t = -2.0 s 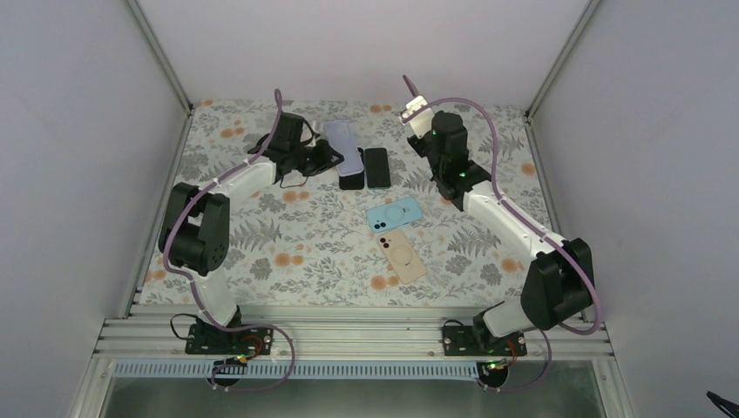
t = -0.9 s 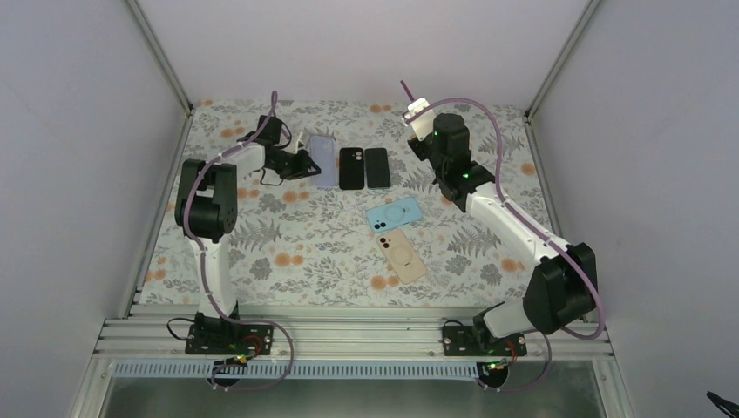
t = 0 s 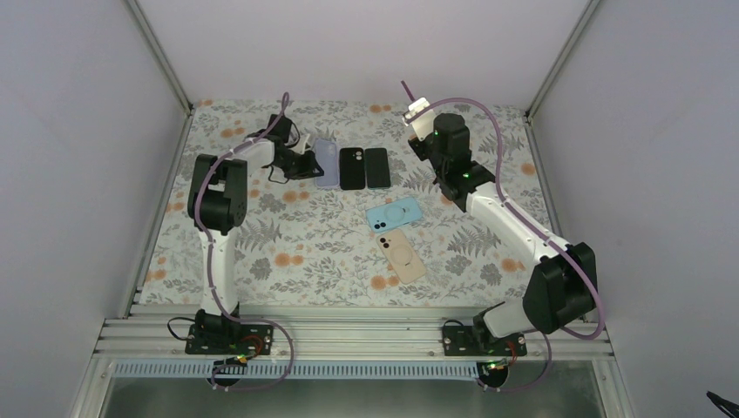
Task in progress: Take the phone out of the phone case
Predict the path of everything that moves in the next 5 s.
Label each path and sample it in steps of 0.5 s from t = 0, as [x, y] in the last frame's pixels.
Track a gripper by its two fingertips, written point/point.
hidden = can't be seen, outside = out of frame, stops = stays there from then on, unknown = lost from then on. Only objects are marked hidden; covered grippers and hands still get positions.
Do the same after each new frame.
black phone with magenta edge: [412, 97] [412, 98] [407, 96] [392, 94] [373, 107] [357, 120] [352, 121] [347, 123] [345, 128] [352, 138] [365, 148]
robot's left gripper: [320, 175]/[323, 174] [314, 172]/[325, 171] [301, 166]/[318, 165] [308, 98]/[325, 97] [324, 111]/[334, 103] [336, 117]/[343, 107] [338, 117]/[340, 113] [331, 116]/[332, 115] [332, 120]/[333, 119] [341, 125]/[342, 125] [356, 134]/[356, 134]
robot's right gripper: [423, 117]/[425, 116] [424, 118]/[425, 116] [419, 114]/[421, 113] [406, 112]/[407, 110] [377, 122]/[378, 121] [358, 140]/[358, 139] [356, 145]/[357, 144] [341, 160]/[352, 134] [347, 150]/[370, 115] [376, 149]/[387, 136] [373, 154]/[376, 151]

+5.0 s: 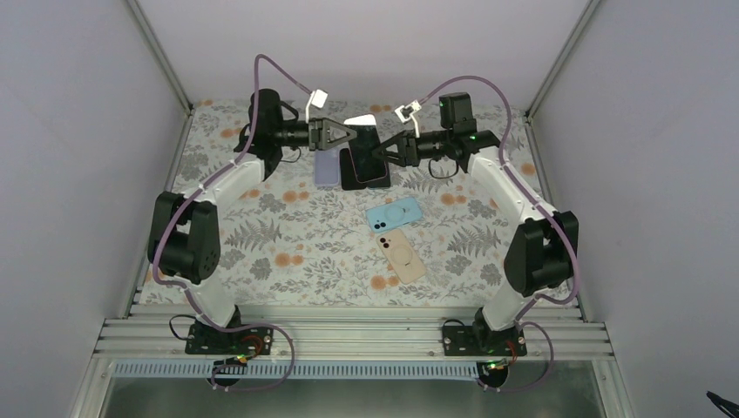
black phone with magenta edge: [365, 148] [367, 149] [385, 147] [407, 156] [412, 162] [405, 163] [398, 167] stops
robot's right gripper: [373, 153]/[376, 150] [374, 154]/[375, 153] [399, 149]/[399, 148] [423, 160]/[424, 160] [418, 165]/[419, 165] [412, 167]/[413, 167] [404, 171]/[404, 171] [402, 171]/[403, 173] [403, 167]/[403, 168] [402, 166]/[404, 168] [400, 160]/[406, 167]

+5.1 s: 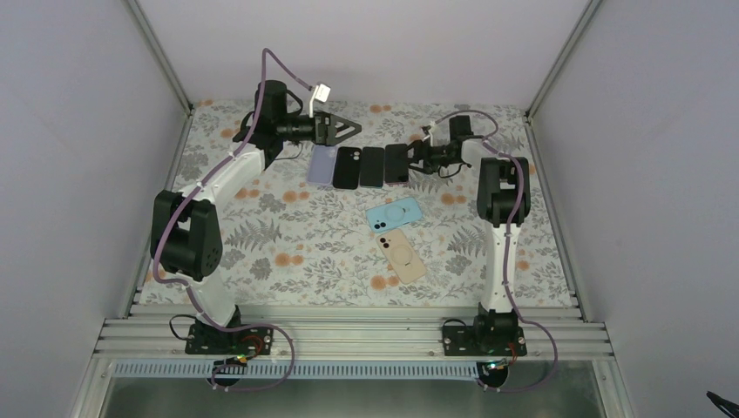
phone in beige case: [402, 256] [402, 256] [402, 256] [402, 256] [402, 256] [399, 259] [391, 266] [389, 265] [391, 263] [391, 256] [383, 249]
robot's left gripper: [349, 124]/[360, 128] [346, 123]/[359, 128] [343, 121]/[357, 127] [341, 122]/[357, 129] [342, 122]/[357, 129] [341, 123]/[357, 129] [340, 122]/[357, 129] [340, 122]/[357, 129] [339, 122]/[356, 128] [333, 133]/[352, 146] [318, 160]/[326, 195]
robot's right gripper: [397, 157]/[406, 166] [398, 157]/[417, 160] [409, 173]/[421, 154] [405, 227]/[415, 204] [404, 251]/[416, 228] [388, 261]/[399, 237] [376, 281]/[380, 249] [384, 280]/[389, 250] [386, 275]/[393, 251] [384, 269]/[391, 247] [375, 262]/[382, 241]

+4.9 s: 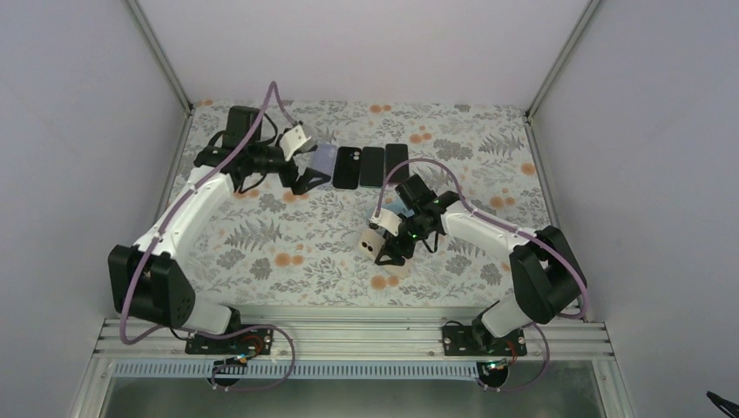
phone in beige case: [383, 249] [379, 248] [375, 251] [374, 251] [376, 235] [372, 233] [370, 230] [377, 196] [391, 127] [394, 117] [396, 108]
robot's left gripper: [316, 148]/[330, 179] [343, 218]/[327, 255] [359, 232]/[343, 252] [358, 245]/[355, 249] [353, 232]/[351, 237] [354, 219]/[353, 224] [358, 217]/[356, 222] [344, 155]/[347, 177] [326, 99]/[335, 116] [368, 115]/[371, 127] [387, 128]/[388, 136]
robot's right gripper: [377, 262]/[383, 241] [370, 260]/[375, 240] [370, 263]/[373, 243] [369, 265]/[371, 246] [374, 250]/[378, 224] [383, 245]/[389, 223] [380, 242]/[382, 235] [377, 219]/[378, 216] [395, 129]/[396, 128] [396, 112]/[396, 111] [396, 118]/[396, 117]

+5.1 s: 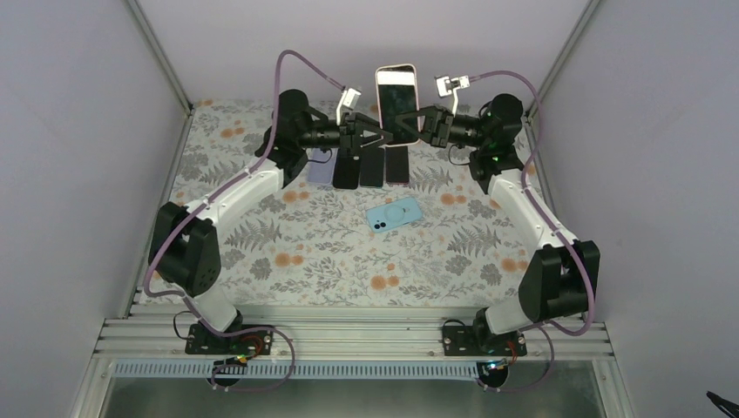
phone in beige case: [397, 105] [394, 117] [392, 125] [393, 127] [395, 130] [396, 133] [403, 127] [405, 126] [406, 126] [402, 138] [406, 130]
robot's left gripper: [391, 131]/[392, 137] [388, 139]/[388, 140] [381, 154]/[382, 156] [381, 161]/[381, 163] [382, 163]/[382, 166] [380, 152]/[380, 159] [376, 149]/[376, 155] [376, 148]/[377, 152] [376, 146]/[376, 149] [375, 145]/[376, 147] [373, 144]/[373, 153]
robot's right gripper: [396, 118]/[396, 117] [396, 119]/[396, 116] [396, 128]/[397, 124] [396, 136]/[396, 132] [395, 136]/[395, 134] [398, 127]/[398, 126] [405, 122]/[405, 121] [407, 121]/[406, 120] [408, 119]/[408, 118] [404, 132]/[403, 130] [413, 119]/[412, 117]

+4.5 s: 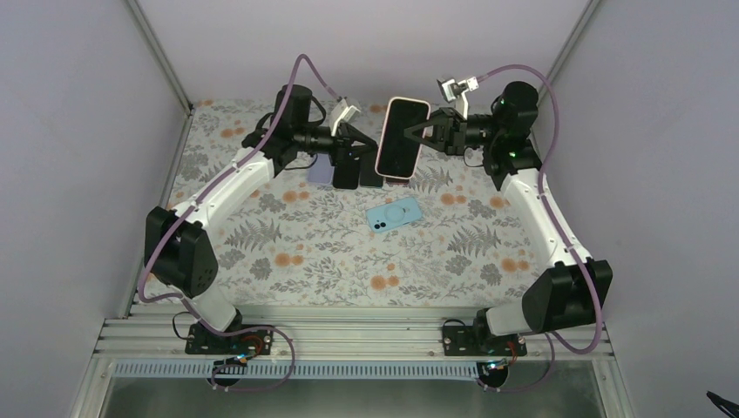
phone in beige case: [402, 139] [406, 130] [410, 123] [410, 125] [410, 124] [411, 122] [412, 121] [405, 132] [398, 146] [393, 153] [390, 157]
robot's right gripper: [404, 132]/[403, 131] [413, 118]/[413, 117] [413, 116]/[413, 115] [413, 117]/[413, 116] [413, 119]/[412, 118] [413, 118]/[412, 117] [412, 116]/[412, 115] [401, 128]/[401, 127] [397, 143]/[397, 142] [392, 152]/[392, 151] [388, 155]/[388, 154]

